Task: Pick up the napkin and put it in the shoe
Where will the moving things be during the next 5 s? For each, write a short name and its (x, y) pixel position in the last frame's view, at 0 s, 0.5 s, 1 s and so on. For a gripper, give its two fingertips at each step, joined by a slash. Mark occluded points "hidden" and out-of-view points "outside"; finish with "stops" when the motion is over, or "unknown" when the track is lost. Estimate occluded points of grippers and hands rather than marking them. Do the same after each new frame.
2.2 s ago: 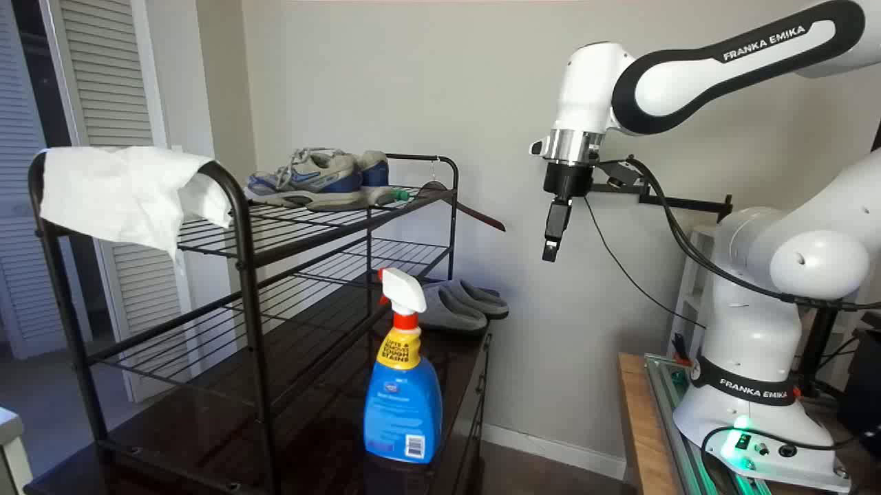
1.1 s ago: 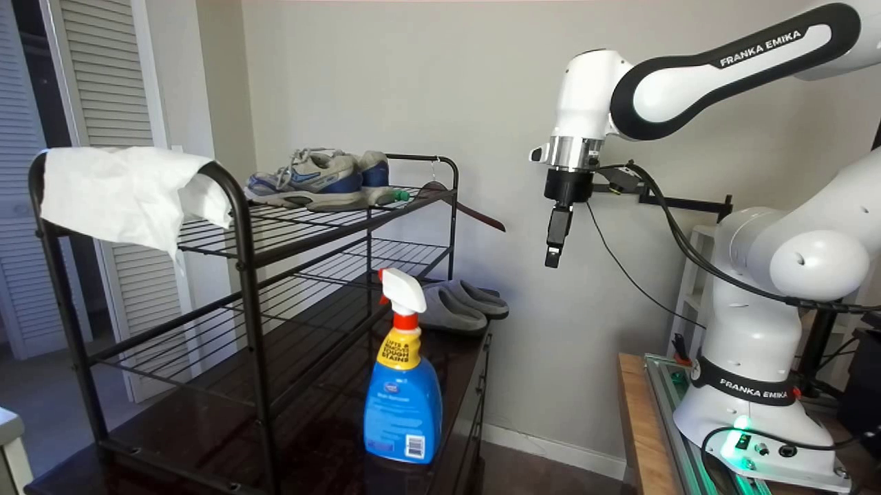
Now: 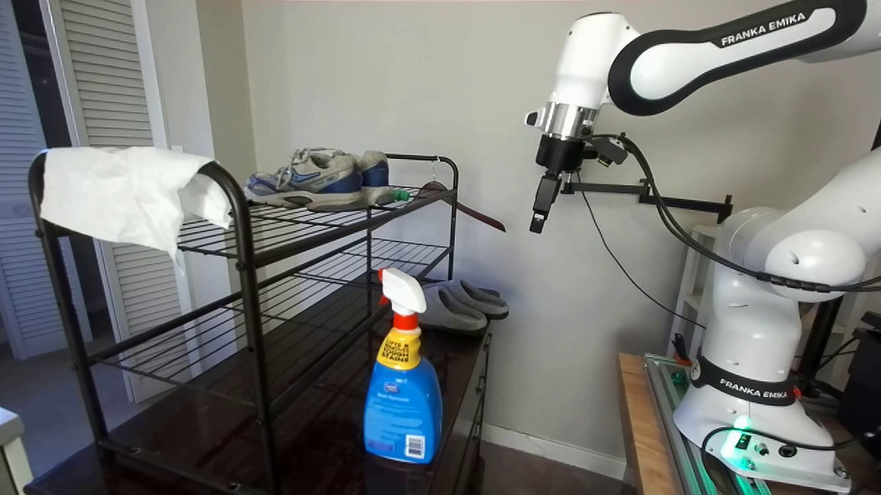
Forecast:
gripper: (541, 220)/(535, 232) (508, 164)/(504, 178) (464, 113)/(467, 129) (455, 95)/(461, 113) (381, 48)/(374, 61) (271, 3)/(264, 8) outside (191, 53)/(219, 51) (176, 58)/(201, 40) (157, 115)/(183, 72) (176, 138)/(186, 71)

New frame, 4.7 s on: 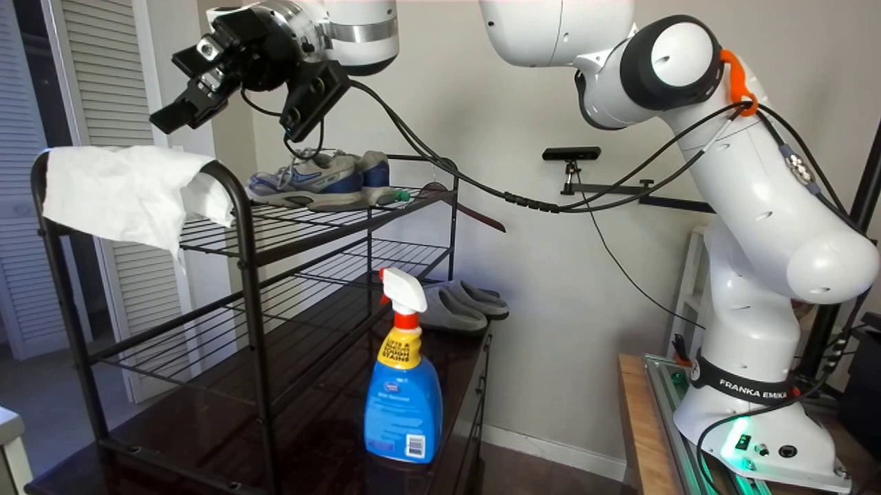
white paper napkin: (135, 190) (135, 190) (135, 190) (135, 190) (135, 190) (134, 190) (125, 184) (115, 168) (171, 146) (246, 122) (320, 124)
gripper: (162, 127)/(183, 74) (179, 137)/(187, 66) (179, 144)/(171, 74) (180, 162)/(162, 90) (173, 176)/(150, 107) (157, 172)/(143, 137) (153, 156)/(153, 156) (146, 150)/(146, 149) (171, 128)/(170, 128) (252, 94)/(252, 93) (309, 92)/(309, 92)

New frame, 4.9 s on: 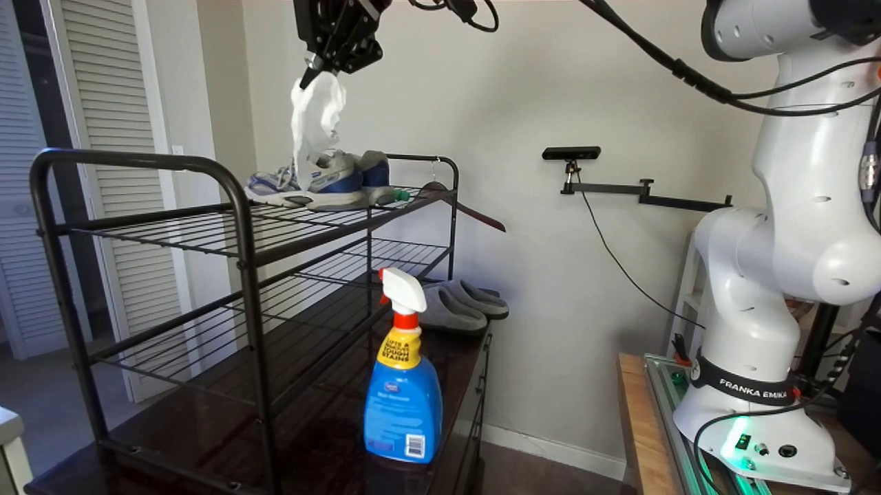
white paper napkin: (317, 121) (342, 144) (386, 137) (391, 133) (364, 146) (341, 153) (329, 132) (324, 121) (328, 130) (317, 141) (295, 149)
gripper: (309, 91)/(309, 91) (348, 118)/(348, 118) (398, 114)/(398, 114) (397, 109)/(397, 109) (351, 120)/(351, 120) (348, 151)/(348, 151) (344, 99)/(344, 99) (341, 103)/(341, 103) (343, 112)/(342, 112) (326, 121)/(326, 121) (303, 137)/(303, 137)

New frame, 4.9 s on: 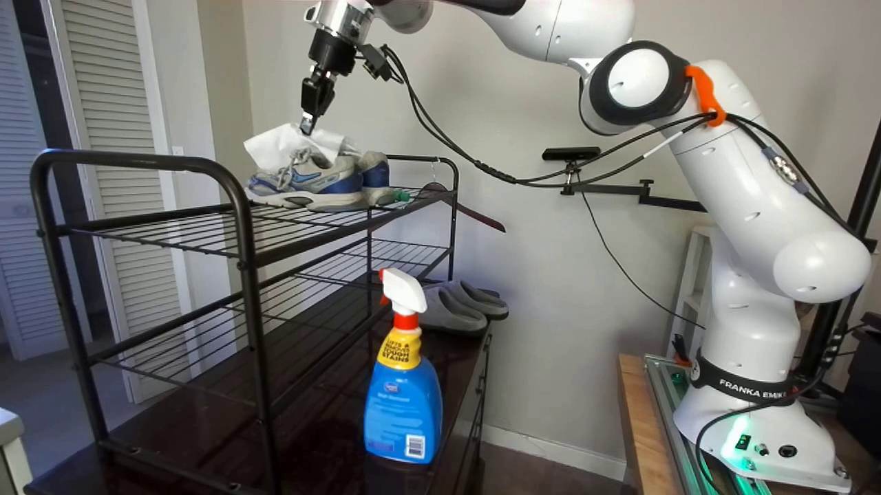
gripper: (306, 132)/(306, 132) (302, 144)/(302, 144) (303, 147)/(303, 147) (332, 162)/(332, 162) (324, 150)/(324, 150) (305, 138)/(305, 138) (321, 153)/(321, 153) (344, 164)/(344, 164) (335, 161)/(335, 161) (306, 138)/(306, 138) (337, 163)/(337, 163)

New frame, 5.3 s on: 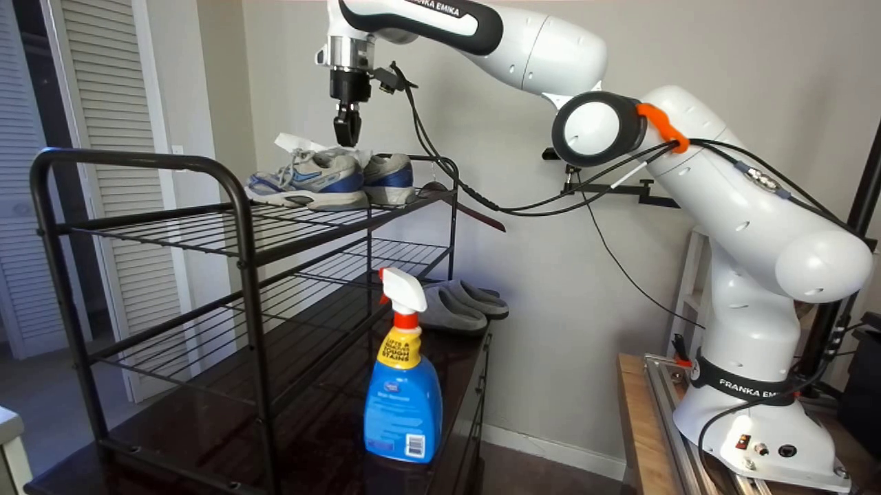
white paper napkin: (319, 155) (329, 156) (348, 157) (352, 158) (327, 152) (315, 156) (335, 170) (347, 170) (348, 163) (349, 157) (340, 152)
gripper: (349, 164)/(349, 164) (344, 148)/(344, 148) (373, 153)/(373, 153) (377, 158)/(377, 158) (340, 139)/(340, 139) (324, 144)/(324, 144) (357, 166)/(356, 166) (359, 161)/(359, 161) (358, 156)/(358, 156) (365, 151)/(365, 151) (375, 154)/(375, 154)

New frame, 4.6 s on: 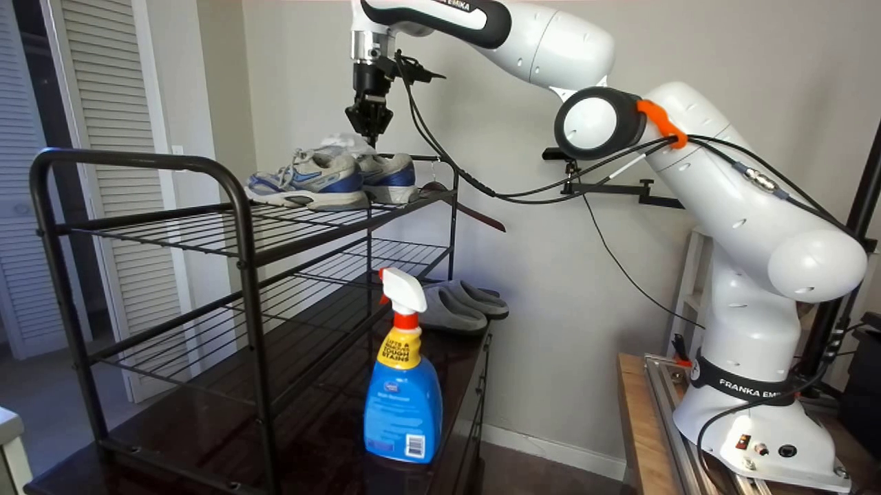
white paper napkin: (350, 155) (338, 152) (323, 145) (286, 124) (242, 112) (212, 103) (196, 116) (197, 140) (226, 169) (201, 203) (202, 210)
gripper: (370, 153)/(370, 153) (372, 152)/(372, 153) (334, 130)/(334, 130) (303, 110)/(302, 111) (262, 96)/(262, 96) (254, 91)/(254, 91) (220, 100)/(220, 100) (246, 123)/(247, 123) (257, 146)/(257, 146) (229, 176)/(229, 176) (225, 187)/(222, 173)

